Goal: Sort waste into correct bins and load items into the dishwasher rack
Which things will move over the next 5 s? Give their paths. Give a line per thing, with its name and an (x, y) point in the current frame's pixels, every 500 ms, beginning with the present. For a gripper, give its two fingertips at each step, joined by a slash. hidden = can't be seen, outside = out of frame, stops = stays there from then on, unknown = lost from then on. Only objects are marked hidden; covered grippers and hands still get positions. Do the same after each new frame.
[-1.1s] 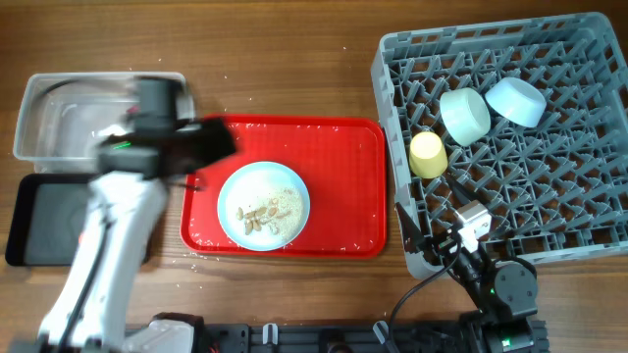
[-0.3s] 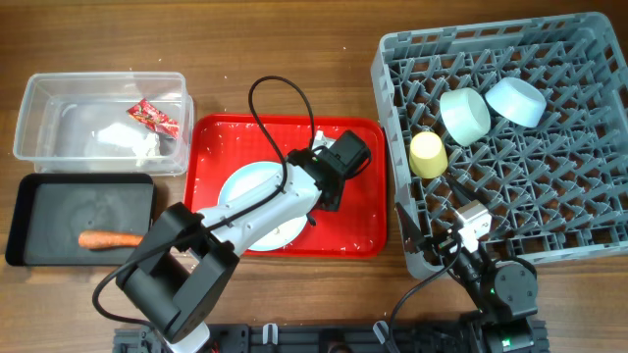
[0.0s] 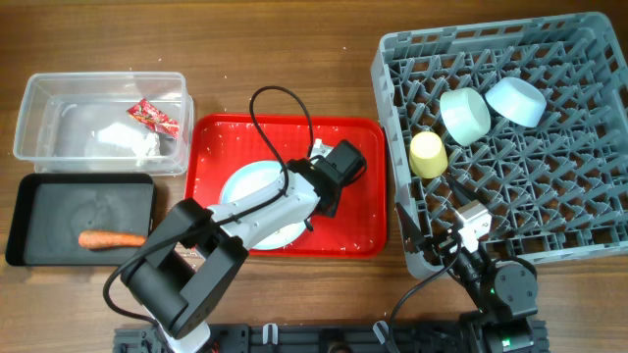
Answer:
light blue plate: (264, 206) (267, 177) (257, 178) (201, 189) (129, 201) (126, 189) (135, 150) (336, 86) (400, 88) (396, 96) (394, 97)
rice and peanut scraps: hidden (263, 170) (253, 176) (197, 199) (125, 226) (108, 236) (106, 228) (97, 221) stops
robot's left gripper: (308, 195)/(315, 197) (306, 188)/(308, 189) (310, 189)/(310, 189) (295, 170)/(295, 170) (167, 146)/(168, 146) (96, 159)/(96, 159) (75, 165)/(75, 165) (349, 66)/(349, 66) (404, 69)/(405, 68) (308, 109)/(344, 88) (215, 151)/(264, 139)

